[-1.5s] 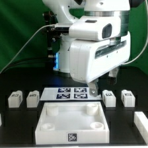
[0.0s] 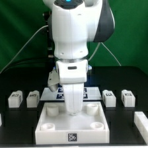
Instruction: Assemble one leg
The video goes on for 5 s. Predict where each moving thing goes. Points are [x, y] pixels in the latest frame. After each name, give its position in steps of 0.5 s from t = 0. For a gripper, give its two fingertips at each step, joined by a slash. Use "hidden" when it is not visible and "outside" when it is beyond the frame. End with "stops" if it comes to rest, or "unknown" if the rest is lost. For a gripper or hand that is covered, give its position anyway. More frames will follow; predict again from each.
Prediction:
white square tabletop: [72, 123] [73, 123] [73, 123] [88, 127] [108, 130] [109, 132] stops
gripper: [74, 113]/[73, 104] [73, 109]/[73, 108] [73, 109]/[73, 108] [85, 112]/[85, 110] [105, 114]/[104, 113] [105, 119]/[105, 117] [105, 122]/[103, 114] [106, 125]/[103, 112] [106, 125]/[103, 112] [109, 107]/[114, 96] [127, 96]/[143, 89]

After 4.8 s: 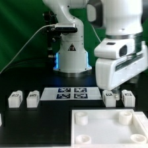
white table leg with tags: [128, 98] [128, 98] [128, 98] [128, 98] [128, 98] [128, 98] [130, 98] [131, 98] [133, 98] [133, 98] [134, 93]
gripper: [121, 98]/[134, 90] [125, 95]/[146, 89] [124, 95]/[147, 91] [125, 93]/[147, 91] [124, 95]/[146, 93] [123, 97]/[144, 96] [125, 98]/[140, 97] [128, 98]/[138, 97] [128, 98]/[138, 97] [128, 98]/[138, 97] [129, 92]/[139, 91]

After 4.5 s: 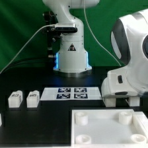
white table leg with tags: [133, 98] [134, 93] [136, 84] [139, 70] [138, 76] [135, 89] [138, 97] [140, 109] [141, 118] [139, 120] [139, 122]
gripper: [128, 98]/[138, 97] [129, 92]/[139, 91] [130, 84]/[140, 83] [133, 69]/[145, 66] [131, 73]/[144, 70] [127, 82]/[141, 80] [129, 87]/[143, 85] [129, 104]/[142, 101] [134, 111]/[147, 109] [132, 115]/[145, 112] [131, 118]/[145, 115]

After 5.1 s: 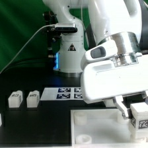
gripper: [132, 118]/[145, 115] [124, 121]/outside [123, 121]/outside [126, 119]/outside [128, 116]/outside [127, 123]/outside [134, 120]/[147, 115] [131, 121]/[147, 119] [132, 118]/[145, 121] [136, 118]/[147, 122] [127, 111]/outside

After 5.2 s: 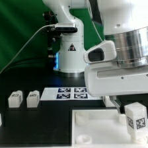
white table leg with tags: [137, 122] [137, 122] [141, 122] [140, 123] [139, 123] [139, 123] [139, 123] [141, 123] [141, 123] stops
gripper: [126, 114]/outside [128, 121]/outside [135, 118]/outside [132, 117]/[145, 121] [132, 116]/[141, 121] [130, 113]/outside [124, 119]/outside [136, 117]/outside [133, 116]/outside [131, 115]/[140, 119] [133, 113]/[138, 118]

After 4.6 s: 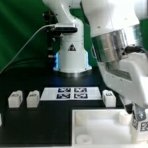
gripper: [133, 114]/[139, 118] [133, 113]/[139, 118] [126, 113]/outside [124, 114]/outside [133, 114]/outside [135, 112]/outside [137, 112]/[142, 117] [133, 110]/outside [130, 109]/outside [123, 122]/outside [132, 119]/[147, 121]

